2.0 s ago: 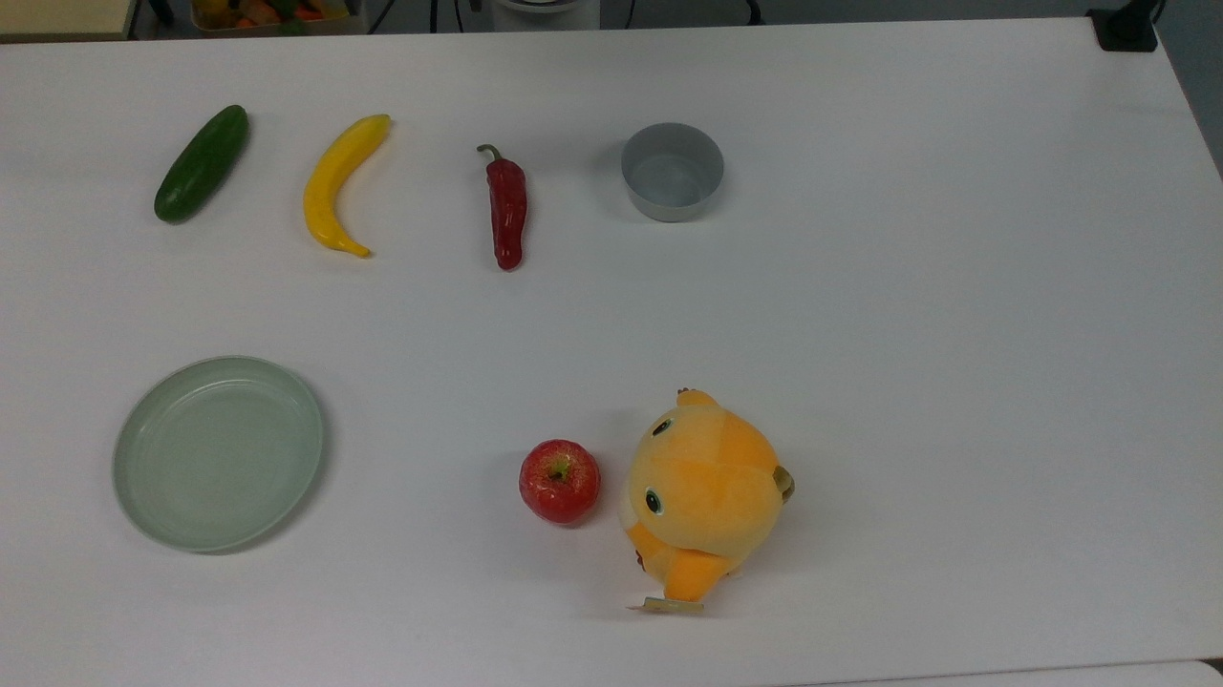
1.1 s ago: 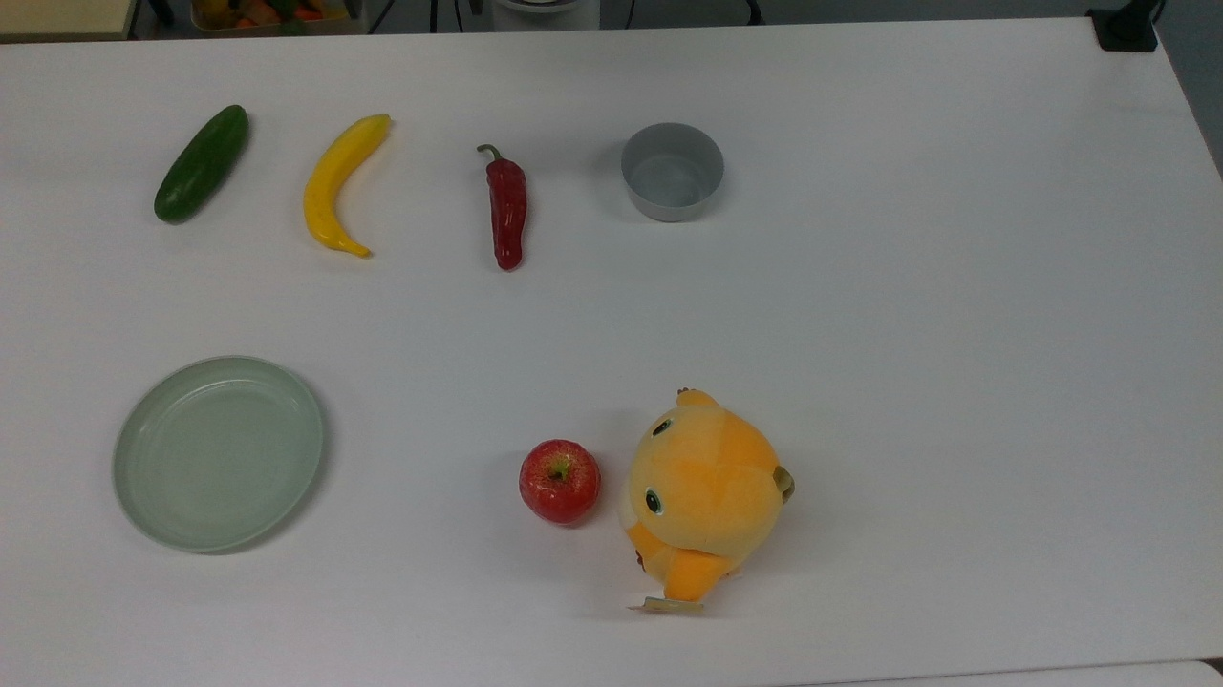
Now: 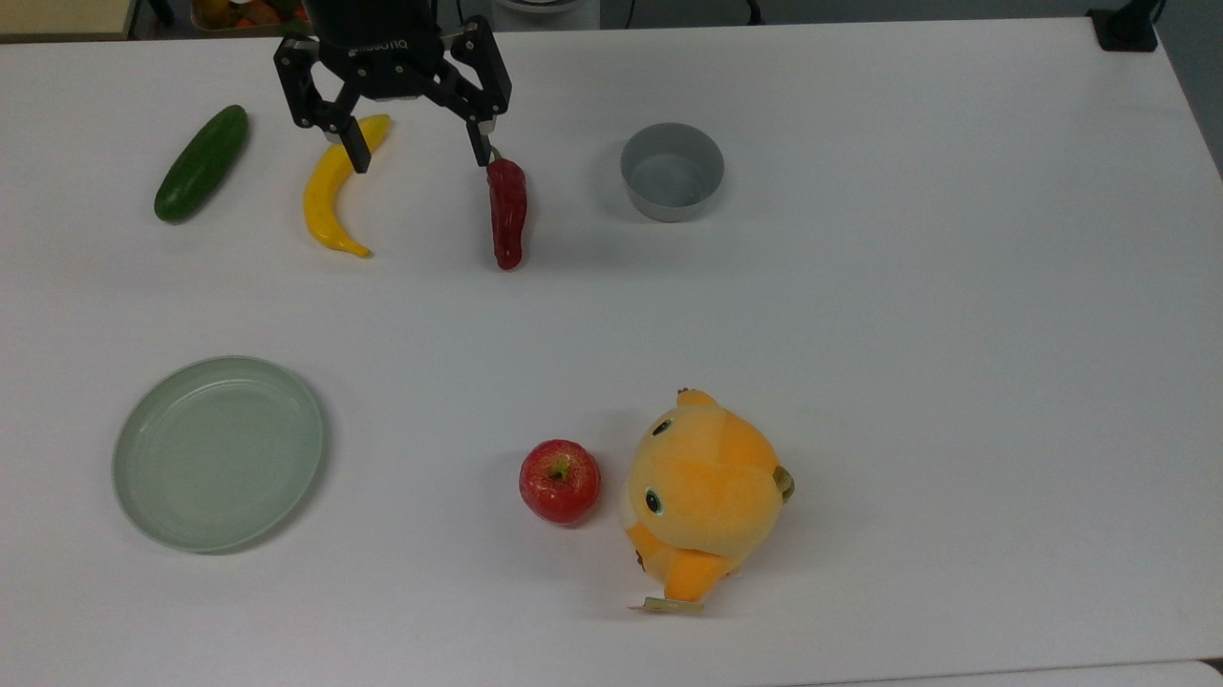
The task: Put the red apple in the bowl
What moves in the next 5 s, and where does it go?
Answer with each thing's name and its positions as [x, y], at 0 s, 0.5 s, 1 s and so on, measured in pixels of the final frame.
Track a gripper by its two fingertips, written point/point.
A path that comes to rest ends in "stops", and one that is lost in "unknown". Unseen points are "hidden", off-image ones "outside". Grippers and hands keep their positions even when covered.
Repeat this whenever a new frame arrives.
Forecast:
red apple: [560, 481] [560, 481] [560, 481] [560, 481] [560, 481] [560, 481] [560, 481] [560, 481] [559, 481] [556, 483] [539, 460]
gripper: [368, 166]/[479, 160] [368, 162]/[480, 156] [369, 178]/[481, 171] [399, 303]/[515, 295] [462, 416]/[567, 403] [503, 456]/[601, 441] [519, 475]/[613, 460] [516, 483]/[608, 467] [514, 487]/[600, 472] [517, 490]/[590, 476] [518, 491]/[583, 479]

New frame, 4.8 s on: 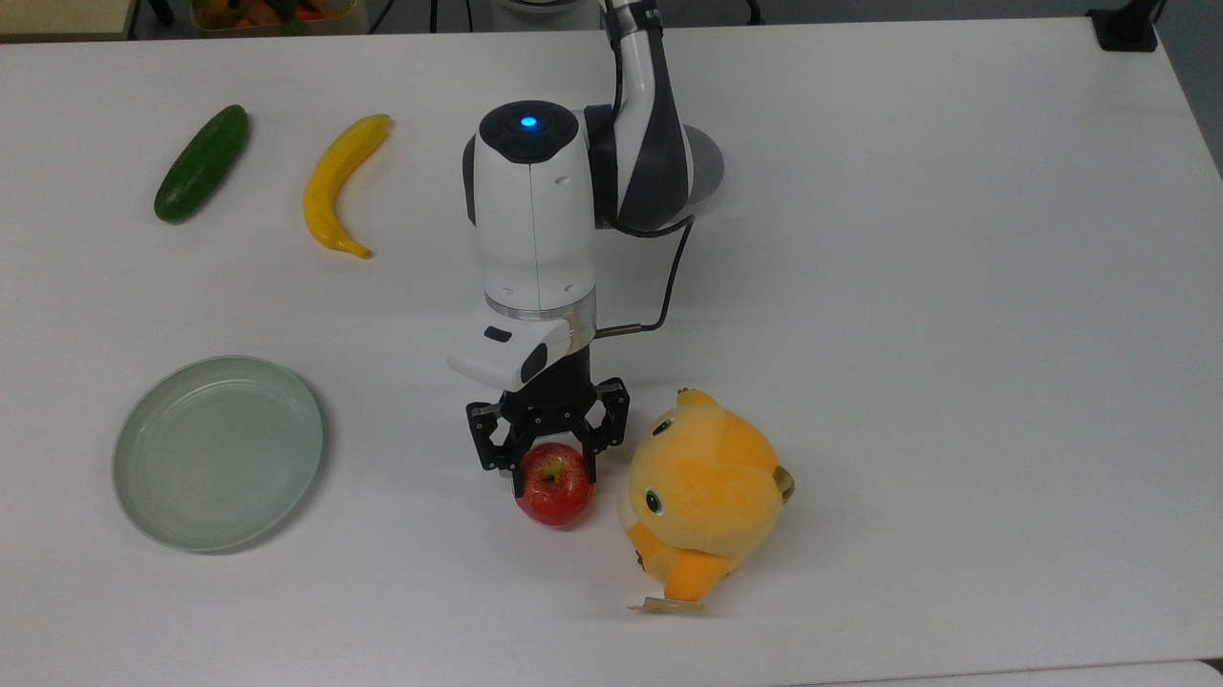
red apple: [554, 485] [519, 428] [498, 314] [516, 145] [518, 106] [518, 107] [518, 109] [570, 126] [626, 138] [672, 142] [657, 125]
gripper: [521, 491]/[586, 479] [489, 475]/[560, 464] [454, 327]/[533, 317] [475, 142]/[549, 130] [478, 115]/[552, 101] [483, 121]/[553, 99] [485, 125]/[552, 96] [537, 144]/[598, 111] [649, 181]/[702, 148] [651, 153]/[700, 121] [637, 143]/[685, 114]

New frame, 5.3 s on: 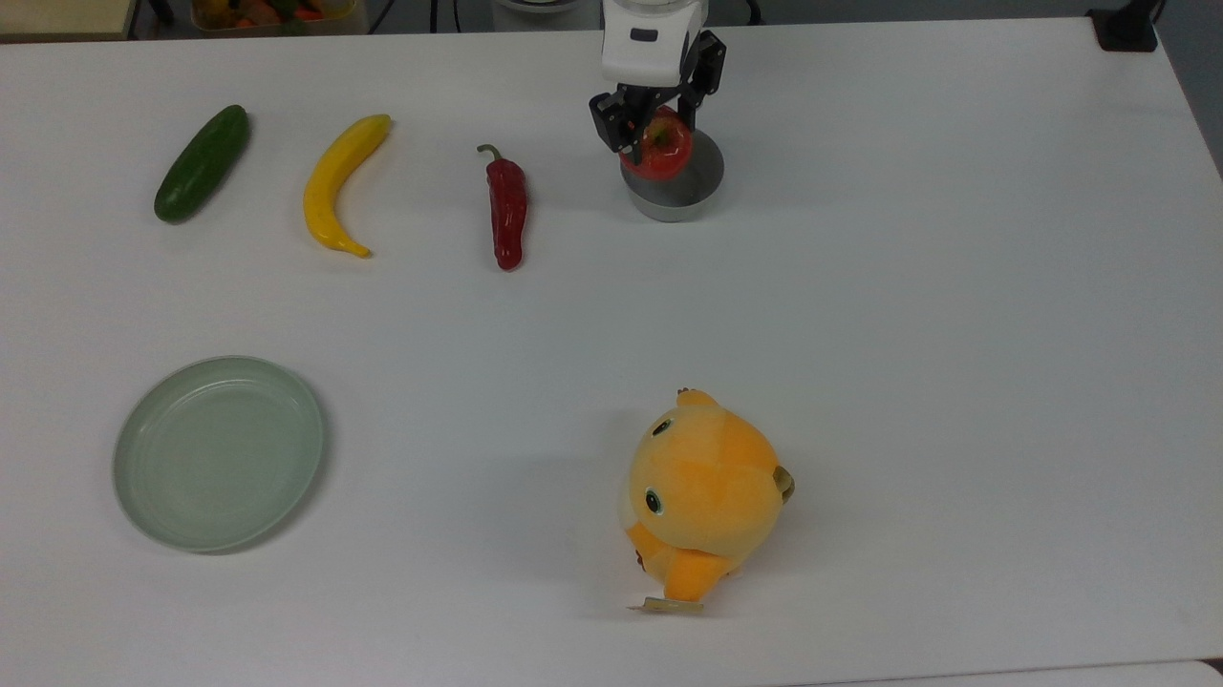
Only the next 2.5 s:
gripper: [637, 157]/[684, 128] [638, 167]/[685, 139] [635, 168]/[696, 132] [623, 162]/[698, 126] [506, 60]/[605, 32] outside

